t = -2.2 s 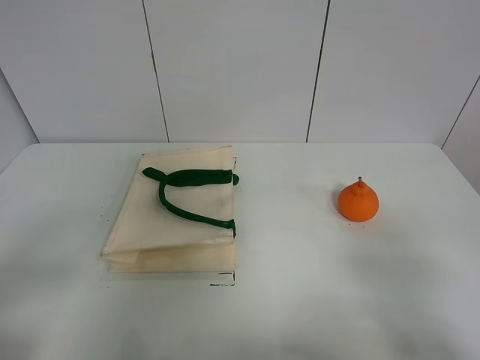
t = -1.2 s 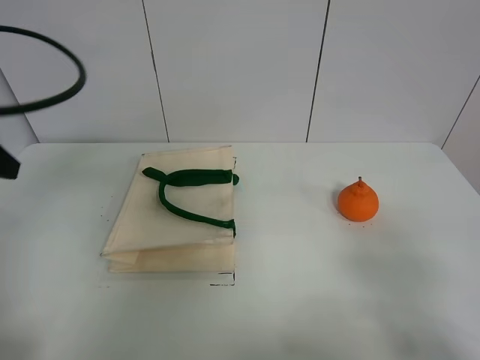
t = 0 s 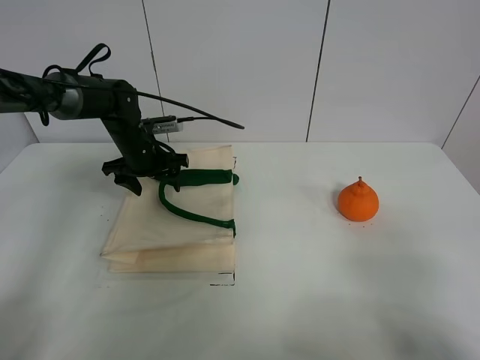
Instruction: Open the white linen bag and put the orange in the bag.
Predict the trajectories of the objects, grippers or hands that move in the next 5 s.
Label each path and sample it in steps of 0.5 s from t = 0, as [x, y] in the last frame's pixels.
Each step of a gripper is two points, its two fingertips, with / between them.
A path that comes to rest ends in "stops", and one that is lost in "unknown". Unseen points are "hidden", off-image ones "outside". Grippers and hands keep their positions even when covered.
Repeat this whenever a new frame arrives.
white linen bag with green handles: [178, 211] [178, 211] [178, 211] [175, 207] [172, 201] [169, 193] [169, 189] stops
orange: [358, 202] [358, 202] [358, 202] [358, 202] [358, 202] [358, 202] [358, 202] [357, 201] [358, 201] [359, 194] [333, 128]
left gripper: [139, 195]/[178, 191] [142, 205]/[180, 200] [157, 206]/[168, 204] [149, 156]/[156, 155] [137, 95]/[144, 95] [126, 57]/[132, 57] [123, 47]/[129, 47] stops
right gripper: outside outside outside outside outside [408, 194]/[475, 194] [378, 184]/[434, 184] [350, 186]/[395, 186] [342, 199]/[378, 198] [352, 190]/[360, 187] [326, 126]/[334, 122]

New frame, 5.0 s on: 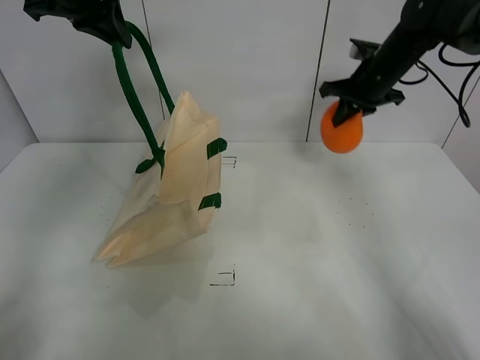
white linen bag with green handles: [169, 189] [170, 189] [171, 191] [172, 194] [173, 197] [173, 196] [173, 196] [173, 197] [173, 199] [173, 202] [172, 205]
orange: [341, 128] [237, 125] [196, 158] [187, 175] [162, 201] [161, 201] [161, 201] [161, 201] hidden hidden hidden
left gripper: [124, 47]/[130, 47] [126, 48]/[133, 48] [127, 50]/[133, 50] [127, 53]/[134, 53] [127, 53]/[134, 53] [127, 53]/[134, 53] [127, 53]/[134, 53] [128, 55]/[135, 55] [133, 65]/[140, 65] [137, 75]/[144, 74] [147, 97]/[154, 96]
right gripper: [335, 126]/[343, 122] [230, 122]/[239, 119] [190, 155]/[197, 152] [190, 167]/[204, 164] [224, 169]/[266, 163] [304, 156]/[347, 151] [353, 154]/[400, 152] [371, 156]/[423, 154] outside outside outside

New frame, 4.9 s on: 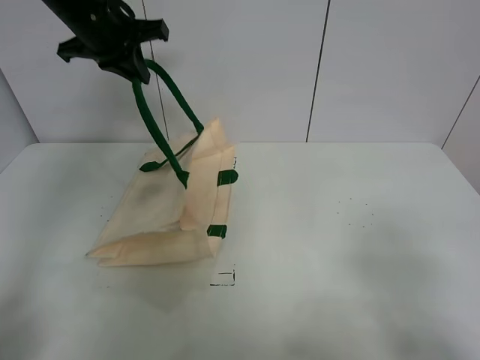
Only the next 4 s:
left gripper: [141, 83]/[148, 83] [149, 140]/[177, 138] [113, 154]/[151, 151] [70, 161]/[111, 159] [42, 202]/[86, 201] [0, 277]/[35, 273] outside outside outside

